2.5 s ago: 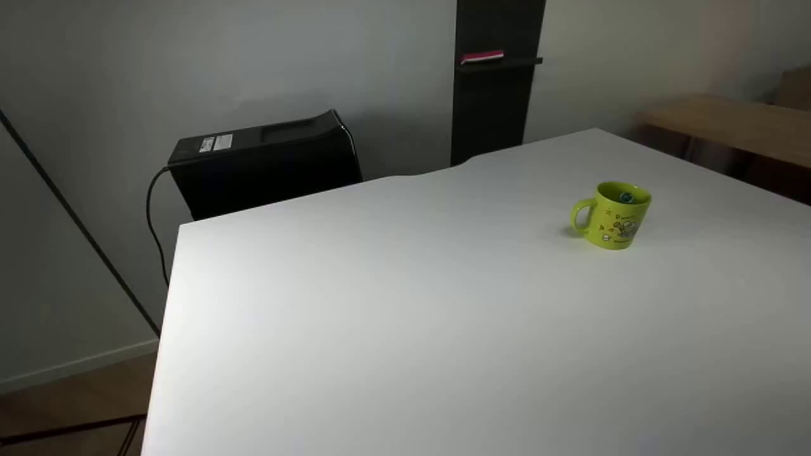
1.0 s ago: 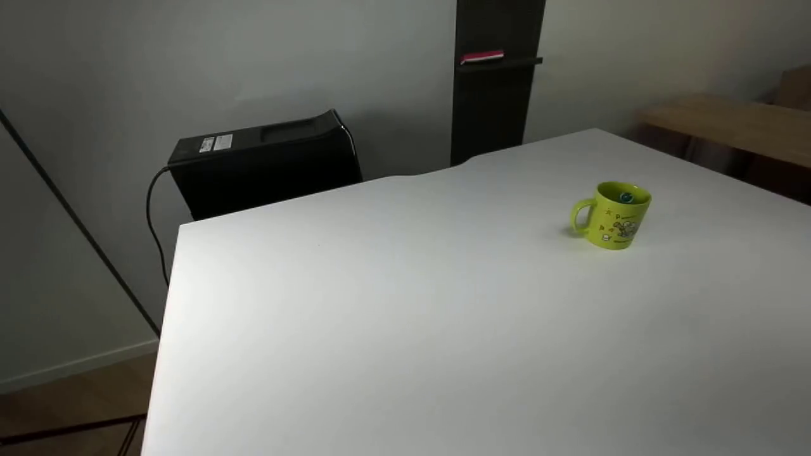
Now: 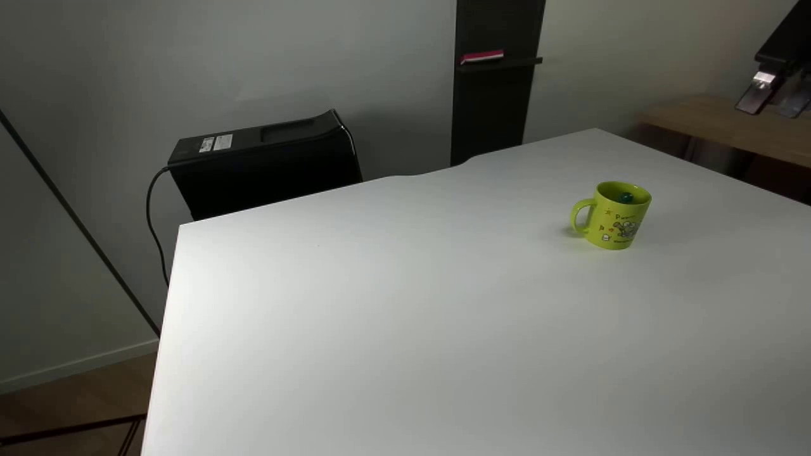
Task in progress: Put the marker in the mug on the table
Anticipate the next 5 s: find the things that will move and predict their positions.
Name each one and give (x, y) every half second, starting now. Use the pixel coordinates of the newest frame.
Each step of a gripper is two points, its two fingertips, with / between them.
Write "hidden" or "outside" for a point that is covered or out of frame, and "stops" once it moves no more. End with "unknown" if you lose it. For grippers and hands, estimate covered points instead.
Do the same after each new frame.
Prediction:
gripper: (785, 113)/(749, 110) (725, 126)/(687, 123) (689, 146)/(652, 145) (672, 168)/(636, 168) (669, 174)/(634, 174) (669, 174)/(634, 174) (668, 182)/(635, 188) (658, 192)/(628, 204) (653, 198)/(623, 213) (649, 193)/(620, 209) (648, 190)/(619, 206)

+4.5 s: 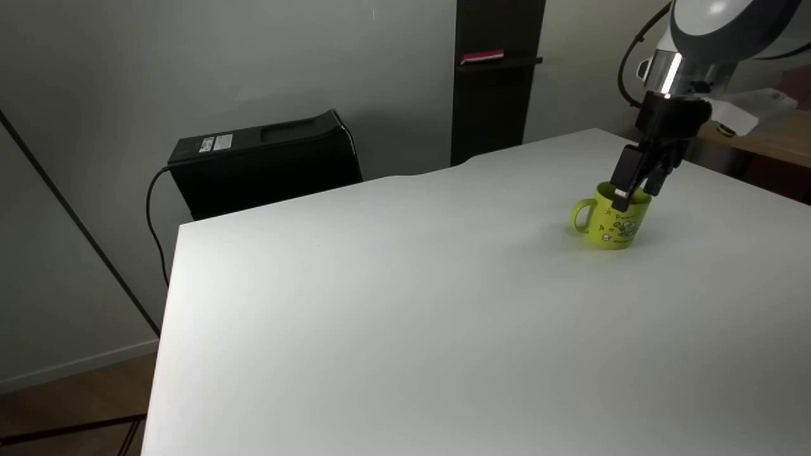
green marker: (613, 217) (613, 217) (613, 217) (613, 217) (613, 217) (612, 216) (609, 201) (606, 187) (606, 172) (602, 152) (564, 158)
gripper: (649, 194)/(621, 209) (648, 190)/(619, 206) (647, 195)/(618, 210) (643, 194)/(614, 209) (641, 191)/(611, 206) (633, 196)/(614, 206) (628, 198)/(619, 203) (623, 176)/(615, 180) (626, 155)/(618, 158) (626, 131)/(616, 132) (589, 138)/(581, 139)

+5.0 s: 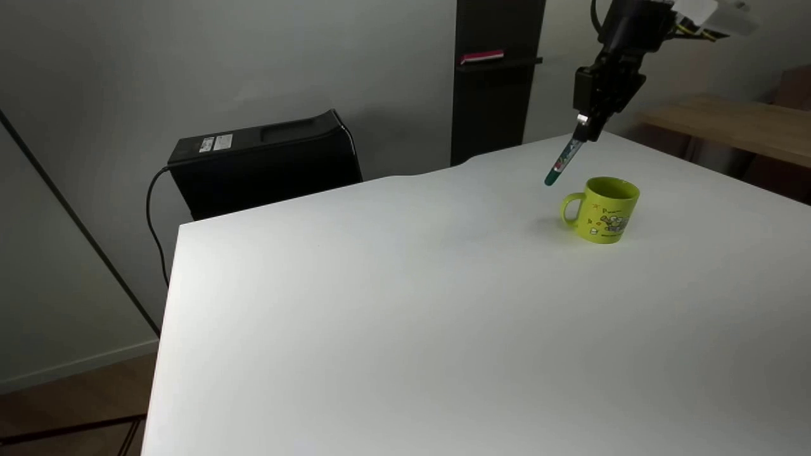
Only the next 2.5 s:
green marker: (564, 158) (546, 182) (530, 218) (523, 244) (523, 259) (522, 275)
gripper: (589, 138)/(581, 139) (570, 171)/(562, 173) (554, 213)/(546, 216) (534, 238)/(525, 242) (543, 268)/(535, 273) (567, 295)/(549, 308)

